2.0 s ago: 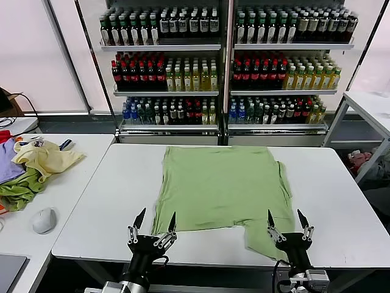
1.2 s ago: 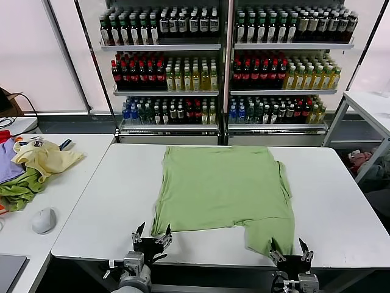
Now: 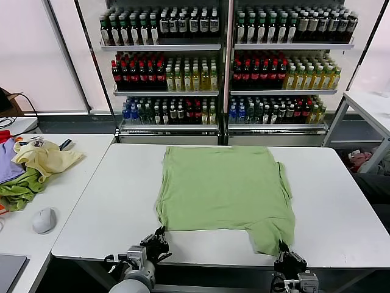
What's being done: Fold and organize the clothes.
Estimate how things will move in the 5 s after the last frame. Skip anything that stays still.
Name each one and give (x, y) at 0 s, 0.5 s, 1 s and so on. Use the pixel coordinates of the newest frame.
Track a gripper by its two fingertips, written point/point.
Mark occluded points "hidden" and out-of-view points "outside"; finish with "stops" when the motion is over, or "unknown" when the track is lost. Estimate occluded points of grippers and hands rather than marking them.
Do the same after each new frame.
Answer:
green shirt: (227, 192) (225, 186) (224, 179) (223, 176) (223, 176) (223, 176) (223, 175) (223, 181) (223, 190) (222, 202) (222, 212)
robot's left gripper: (162, 228)/(164, 228) (161, 210)/(162, 210) (163, 195)/(165, 195) (165, 190)/(167, 190) (156, 190)/(171, 191) (151, 193)/(173, 195) (161, 195)/(172, 196) (165, 197)/(166, 197) (160, 208)/(162, 208) (151, 230)/(153, 230) (134, 227)/(148, 228)
robot's right gripper: (281, 232)/(279, 232) (284, 201)/(282, 201) (277, 180)/(276, 180) (272, 174)/(266, 175) (288, 179)/(268, 181) (296, 190)/(274, 190) (287, 196)/(279, 196) (286, 199)/(283, 199) (290, 209)/(288, 209) (296, 228)/(292, 229) (301, 212)/(280, 213)

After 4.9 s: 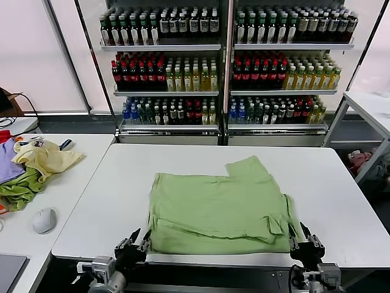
green shirt: (222, 212) (222, 212) (222, 212) (222, 212) (221, 212) (220, 213) (218, 214) (218, 219) (219, 223) stops
robot's left gripper: (138, 231)/(149, 232) (127, 204)/(151, 204) (141, 182)/(162, 182) (147, 173)/(166, 173) (153, 177)/(165, 177) (161, 181)/(162, 181) (158, 176)/(159, 175) (159, 184)/(161, 184) (162, 200)/(164, 200) (151, 202)/(163, 203) (143, 221)/(163, 221)
robot's right gripper: (301, 218)/(283, 219) (288, 187)/(263, 189) (274, 165)/(253, 167) (268, 159)/(248, 161) (259, 164)/(248, 165) (253, 166)/(251, 166) (256, 161)/(255, 161) (273, 174)/(271, 174) (281, 194)/(278, 194) (287, 201)/(271, 201) (290, 206)/(265, 206)

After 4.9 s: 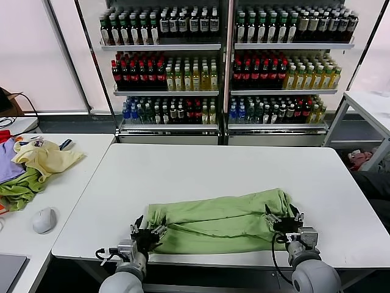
green shirt: (219, 225) (217, 224) (183, 220) (178, 217) (183, 216) (191, 217) (191, 219) (191, 219) (191, 219) (190, 219) (155, 211)
robot's left gripper: (142, 218)/(164, 218) (146, 224)/(155, 223) (113, 208)/(115, 208) (116, 188)/(118, 187) (175, 185)/(177, 184) (204, 194)/(212, 193) (188, 194)/(208, 192) (143, 206)/(166, 204) (149, 213)/(168, 212) (158, 214)/(163, 214) (124, 199)/(126, 199)
robot's right gripper: (289, 206)/(265, 206) (289, 205)/(264, 205) (285, 198)/(260, 200) (286, 196)/(262, 197) (288, 195)/(263, 197) (288, 193)/(263, 195) (286, 193)/(261, 194) (286, 192)/(261, 194) (288, 192)/(263, 193) (287, 192)/(262, 193) (285, 190)/(260, 191)

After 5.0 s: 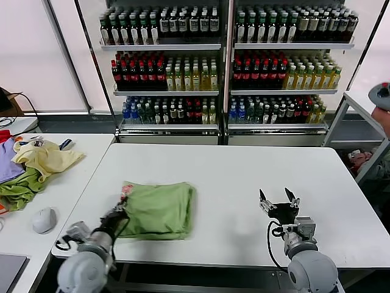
green shirt: (155, 211) (93, 186) (138, 190) (183, 193) (188, 198) (188, 198) (188, 197) (202, 191) (215, 186) (225, 182) (225, 182)
robot's left gripper: (124, 199)/(126, 199) (86, 164)/(87, 163) (166, 176)/(167, 176) (212, 182)/(218, 183) (193, 175)/(214, 178) (131, 183)/(156, 180) (113, 194)/(140, 190) (110, 198)/(138, 194) (118, 200)/(145, 197) (124, 199)/(151, 197) (128, 197)/(155, 196)
robot's right gripper: (285, 190)/(260, 191) (287, 189)/(261, 190) (292, 189)/(266, 190) (290, 184)/(265, 186) (270, 184)/(246, 186) (238, 189)/(216, 190) (227, 196)/(213, 195) (237, 180)/(235, 181) (261, 168)/(252, 169) (283, 172)/(259, 175) (289, 182)/(263, 184)

